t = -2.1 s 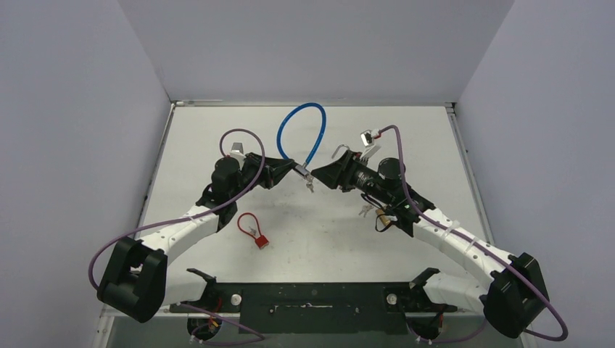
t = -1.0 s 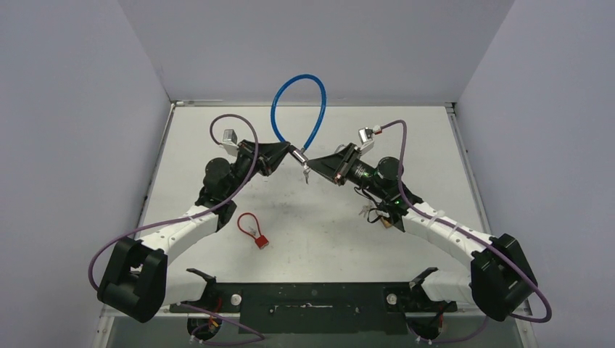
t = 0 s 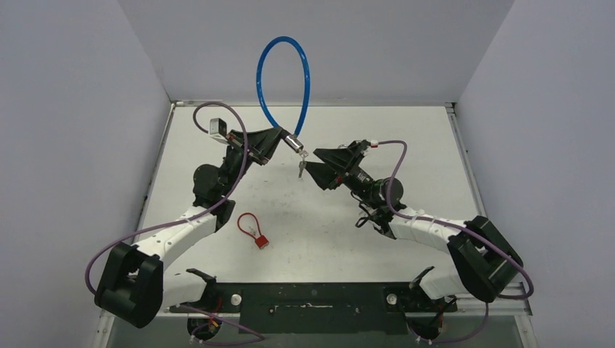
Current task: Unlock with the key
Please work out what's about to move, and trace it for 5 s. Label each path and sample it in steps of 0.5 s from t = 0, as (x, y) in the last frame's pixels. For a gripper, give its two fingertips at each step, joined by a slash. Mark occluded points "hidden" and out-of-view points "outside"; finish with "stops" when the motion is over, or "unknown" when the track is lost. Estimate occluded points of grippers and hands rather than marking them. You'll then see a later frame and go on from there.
blue cable lock: (283, 95) (279, 97) (288, 109) (294, 127) (298, 143) (315, 154) (323, 156) stops
silver keys of the blue cable lock: (303, 164) (305, 161) (306, 172) (299, 192) (270, 195) (269, 195) (268, 192) stops
robot's left gripper: (283, 128)/(281, 127) (282, 130)/(281, 128) (284, 139)/(284, 137) (281, 164)/(281, 162) (256, 168)/(258, 167) (261, 169)/(263, 168) (272, 161)/(279, 159) (245, 159)/(265, 152) (198, 186)/(220, 172) (191, 202)/(209, 187) (189, 210)/(207, 195)
robot's right gripper: (315, 149)/(304, 161) (322, 124)/(333, 124) (289, 139)/(304, 133) (306, 136)/(310, 135) (332, 153)/(336, 153) (363, 164)/(367, 164) (369, 165)/(387, 168) (356, 148)/(376, 150) (274, 213)/(288, 205) (251, 230)/(255, 228) (251, 233)/(258, 229)

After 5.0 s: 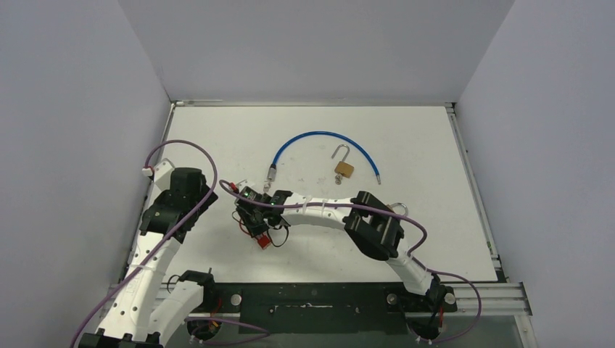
small silver keys of the red padlock: hidden hidden hidden hidden hidden hidden hidden hidden (279, 160) (281, 149) (280, 146)
robot's left gripper: (189, 210)/(207, 195) (187, 211)/(206, 196) (188, 212)/(207, 196) (197, 214)/(215, 199) (247, 212)/(259, 191) (283, 199)/(282, 186) (282, 197)/(281, 184) (281, 191)/(281, 189) (278, 155)/(279, 154) (281, 142)/(281, 142) (281, 140)/(281, 140)
robot's right gripper: (251, 233)/(257, 229) (252, 234)/(256, 232) (258, 230)/(260, 228) (265, 218)/(267, 217) (280, 193)/(282, 192) (273, 193)/(275, 192) (276, 193)/(277, 192) (275, 197)/(280, 193) (287, 162)/(300, 158) (281, 151)/(287, 146) (275, 152)/(276, 150)

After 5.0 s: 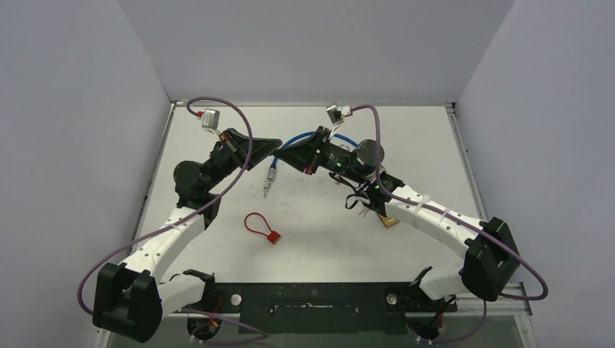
robot's right gripper: (275, 151)/(276, 150) (276, 150)/(277, 149) (279, 153)/(280, 152) (282, 152)/(283, 151) (287, 148)/(288, 147) (286, 149)/(287, 148) (283, 152)/(289, 149) (285, 145)/(291, 140) (283, 144)/(287, 140) (282, 143)/(284, 141) (279, 144)/(280, 142)

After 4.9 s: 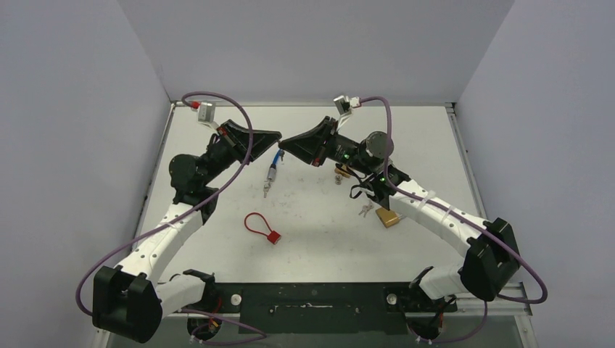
red cable padlock: (262, 228) (262, 228) (262, 228) (262, 228) (262, 228) (262, 228) (272, 227) (282, 226) (291, 224) (296, 215) (302, 206)
small silver keys of the red padlock: (282, 150) (279, 150) (278, 152) (290, 167) (308, 200) (318, 212) (319, 214) (319, 216) (320, 218) (324, 212) (327, 207)
robot's left gripper: (280, 132)/(280, 133) (277, 133)/(277, 133) (272, 129)/(274, 133) (249, 155)/(262, 143) (254, 219)/(273, 207) (256, 241)/(276, 227) (267, 241)/(275, 235) (277, 238)/(286, 233) (290, 236)/(298, 231) (292, 237)/(300, 232) (297, 229)/(305, 226)
robot's right gripper: (280, 144)/(281, 142) (277, 144)/(277, 143) (279, 147)/(280, 146) (291, 162)/(292, 161) (309, 196)/(310, 195) (318, 208)/(320, 208) (320, 208)/(321, 208) (320, 213)/(321, 213) stops

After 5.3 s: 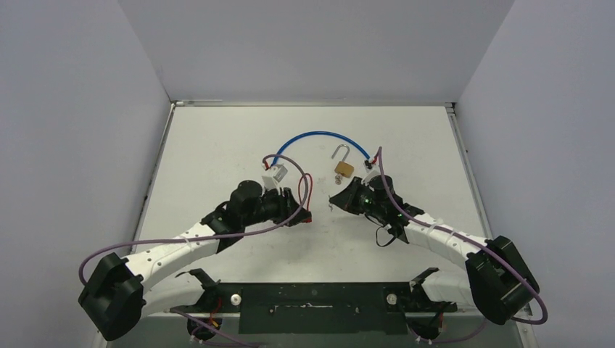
red cable padlock: (306, 200) (314, 207) (322, 213) (325, 219) (324, 223) (325, 223) (325, 223) (325, 223) hidden hidden hidden
robot's left gripper: (304, 212)/(311, 214) (318, 215)/(324, 223) (322, 219)/(329, 229) (318, 212)/(331, 231) (292, 216)/(311, 234) (279, 216)/(303, 225) (301, 221)/(329, 232) (303, 232)/(333, 235) (321, 226)/(335, 224) (319, 227)/(329, 225) (313, 218)/(328, 218)
robot's right gripper: (331, 200)/(332, 200) (327, 193)/(329, 193) (329, 206)/(331, 207) (324, 213)/(326, 213) (324, 211)/(326, 211) (333, 205)/(336, 206) (368, 195)/(370, 196) (381, 204)/(383, 205) (382, 208)/(385, 209) stops

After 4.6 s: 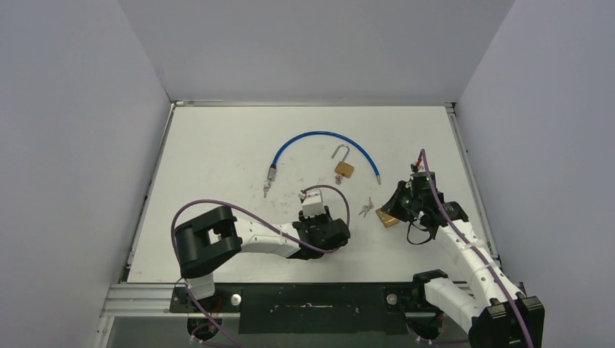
red cable padlock: hidden hidden hidden hidden (311, 218) (309, 216) (307, 214) (307, 214) (307, 214) (312, 206) (314, 204)
robot's left gripper: (317, 224)/(327, 222) (312, 218)/(328, 217) (317, 223)/(328, 223) (322, 221)/(332, 223) (308, 224)/(320, 228) (302, 216)/(320, 221) (290, 221)/(309, 216) (301, 224)/(319, 211) (305, 223)/(323, 208) (304, 210)/(308, 208) (307, 209)/(309, 209)
robot's right gripper: (383, 209)/(385, 210) (382, 209)/(384, 210) (381, 210)/(384, 210) (381, 210)/(383, 211) (378, 215)/(380, 216) (376, 214)/(378, 215) (371, 214)/(373, 215) (369, 214)/(371, 215) (372, 215)/(375, 216) stops

